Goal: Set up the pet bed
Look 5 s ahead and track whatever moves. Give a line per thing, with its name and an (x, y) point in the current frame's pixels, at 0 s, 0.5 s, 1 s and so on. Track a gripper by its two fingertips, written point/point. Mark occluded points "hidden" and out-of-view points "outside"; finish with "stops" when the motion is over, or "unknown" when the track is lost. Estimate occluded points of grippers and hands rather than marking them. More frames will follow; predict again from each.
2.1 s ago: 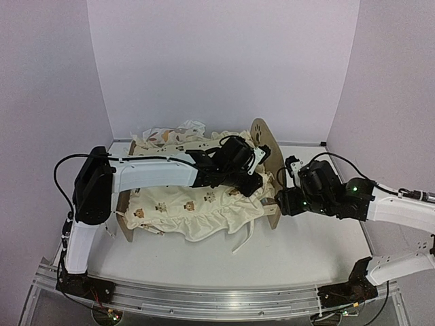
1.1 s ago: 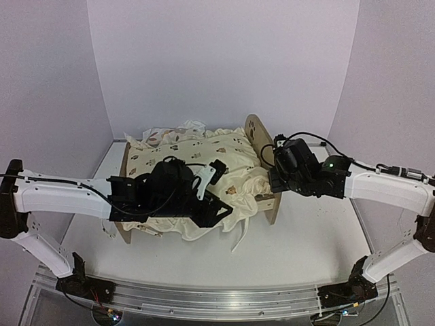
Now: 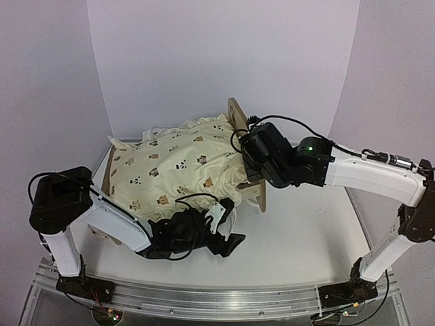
cream bear-print cushion with ties: (178, 170) (177, 170) (175, 168) (173, 167) (172, 166) (172, 166) (173, 167) (180, 174) (182, 179) stops
robot's left gripper: (225, 220)/(244, 236) (229, 211)/(247, 226) (236, 204)/(251, 216) (236, 194)/(250, 203) (239, 192)/(246, 196) (242, 193)/(242, 193) (245, 204)/(245, 204) (248, 223)/(248, 223) (246, 229)/(246, 229) (247, 233)/(247, 233) (250, 224)/(250, 224)
robot's right gripper: (255, 157)/(258, 156) (253, 157)/(257, 156) (252, 154)/(256, 153) (245, 149)/(249, 148) (244, 149)/(248, 148) (243, 149)/(247, 148) (244, 152)/(248, 151) (255, 173)/(258, 172) (258, 183)/(262, 182) (261, 187)/(288, 180) (270, 201)/(293, 194)

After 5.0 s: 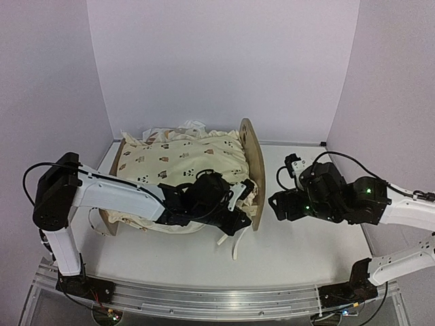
robot's left gripper: (250, 224)/(250, 224) (258, 206)/(258, 206) (243, 226)/(243, 226) (230, 231)/(246, 240) (226, 236)/(233, 240) (220, 237)/(230, 244) (223, 258)/(231, 265) (230, 256)/(238, 262) (224, 259)/(232, 265) (231, 265)/(239, 272) (231, 269)/(238, 276)
robot's right gripper: (270, 201)/(293, 194) (268, 217)/(285, 211) (265, 238)/(279, 233) (259, 244)/(275, 239) (257, 247)/(272, 241) (251, 255)/(266, 247) (255, 251)/(270, 244) (256, 253)/(270, 247) (254, 255)/(268, 249) (257, 251)/(271, 245) (257, 251)/(271, 245)

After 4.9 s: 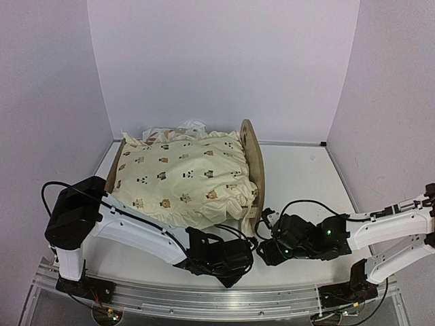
robot's left gripper: (232, 268)/(238, 275) (235, 270)/(235, 270) (212, 245)/(212, 245) (198, 247)/(198, 247) (196, 248)/(196, 248) (199, 248)/(199, 248) (226, 261)/(226, 261) (235, 263)/(243, 269) (225, 250)/(236, 258) (201, 248)/(212, 255) (195, 248)/(206, 254)
robot's right gripper: (257, 251)/(271, 245) (258, 252)/(272, 246) (239, 250)/(253, 244) (225, 261)/(240, 255) (229, 259)/(241, 254) (237, 255)/(237, 255) (266, 248)/(266, 248) (273, 247)/(273, 247) (258, 252)/(258, 252) (231, 256)/(231, 256) (222, 262)/(229, 258)

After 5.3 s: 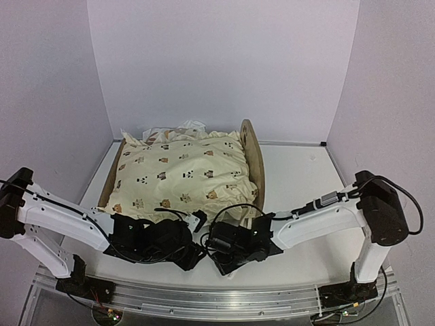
robot's left gripper: (195, 247)/(205, 254) (198, 245)/(208, 252) (200, 247)/(211, 254) (213, 243)/(223, 249) (226, 239)/(240, 247) (231, 235)/(242, 240) (238, 226)/(247, 230) (244, 222)/(248, 224) (248, 217)/(249, 217) (244, 222)/(244, 222) (246, 222)/(246, 222)
robot's right gripper: (217, 265)/(231, 257) (231, 261)/(248, 252) (232, 266)/(245, 260) (248, 258)/(248, 258) (257, 247)/(257, 247) (259, 245)/(259, 245) (261, 240)/(261, 240) (262, 239)/(262, 239) (262, 237)/(262, 237) (267, 227)/(267, 227) (259, 222)/(259, 222)

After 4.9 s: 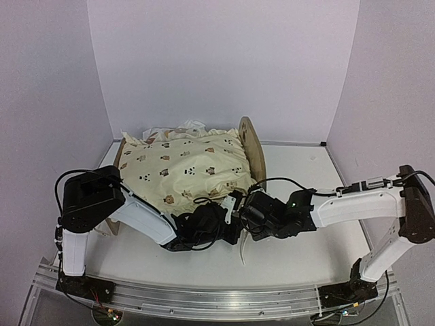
robot's left gripper: (245, 223)/(245, 223) (245, 224)/(245, 224) (244, 225)/(244, 225) (244, 227)/(247, 229) (242, 224)/(249, 227) (239, 222)/(245, 225) (233, 220)/(240, 223) (221, 208)/(229, 211) (210, 212)/(220, 215) (220, 216)/(229, 218) (224, 216)/(231, 217)
robot's right gripper: (259, 222)/(259, 222) (255, 222)/(255, 222) (250, 220)/(250, 220) (245, 221)/(245, 221) (240, 221)/(240, 221) (237, 219)/(237, 219) (233, 216)/(233, 216) (230, 220)/(230, 220) stops

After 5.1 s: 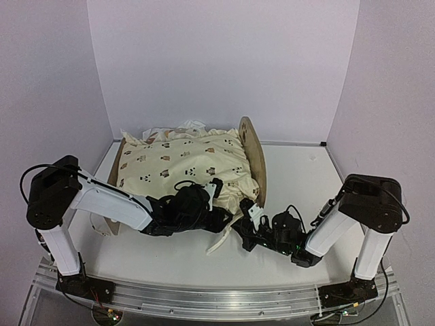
robot's left gripper: (224, 216)/(231, 217) (230, 218)/(230, 218) (231, 215)/(231, 215) (230, 215)/(230, 215) (227, 212)/(227, 212) (228, 211)/(228, 211) (229, 211)/(229, 211) (228, 210)/(228, 210) (233, 199)/(233, 199) (249, 168)/(249, 168) (243, 160)/(243, 160)
robot's right gripper: (231, 222)/(231, 222) (231, 222)/(231, 222) (240, 223)/(248, 216) (222, 252)/(233, 243) (221, 252)/(234, 245) (218, 250)/(235, 241) (214, 244)/(225, 238) (229, 240)/(229, 240) (249, 234)/(249, 234) (259, 234)/(259, 234) (261, 236)/(261, 236)

